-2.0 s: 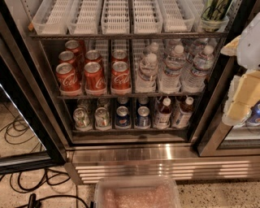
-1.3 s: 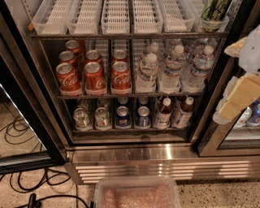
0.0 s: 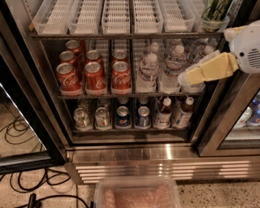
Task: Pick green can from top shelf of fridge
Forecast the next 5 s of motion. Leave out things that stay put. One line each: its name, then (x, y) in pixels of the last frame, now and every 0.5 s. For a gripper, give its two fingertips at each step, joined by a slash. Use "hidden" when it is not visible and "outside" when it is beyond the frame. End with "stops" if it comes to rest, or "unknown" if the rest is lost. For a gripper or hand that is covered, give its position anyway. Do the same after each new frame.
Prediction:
robot gripper: (180, 79)/(225, 33) (174, 70)/(224, 28) (174, 60)/(230, 23) (174, 59)/(230, 21) (172, 56)/(229, 17) (179, 43)/(230, 15) (185, 35)/(235, 11) (186, 33)/(240, 11) (183, 34)/(245, 12) (182, 31)/(244, 11) (181, 27)/(238, 10)

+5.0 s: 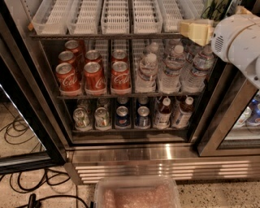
robot gripper: (181, 27)/(238, 10) (184, 24)/(234, 10) (186, 22)/(234, 9) (185, 20)/(233, 7) (184, 17)/(234, 5) (187, 11)/(236, 2) (189, 7)/(236, 0) (192, 5)/(234, 0) (197, 4)/(230, 0) (200, 3)/(228, 0) (200, 2)/(228, 0)

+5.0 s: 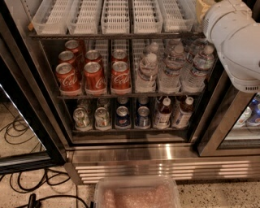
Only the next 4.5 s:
green can: (214, 10) hidden (208, 0) (220, 0) (241, 1) (239, 0) (229, 7) (212, 35) (193, 57) (178, 57)
robot gripper: (200, 2)/(228, 0) (199, 0)/(227, 0) outside outside outside outside (212, 0)/(232, 0) (194, 34)/(209, 21) (174, 58)/(191, 41) (160, 59)/(177, 38)

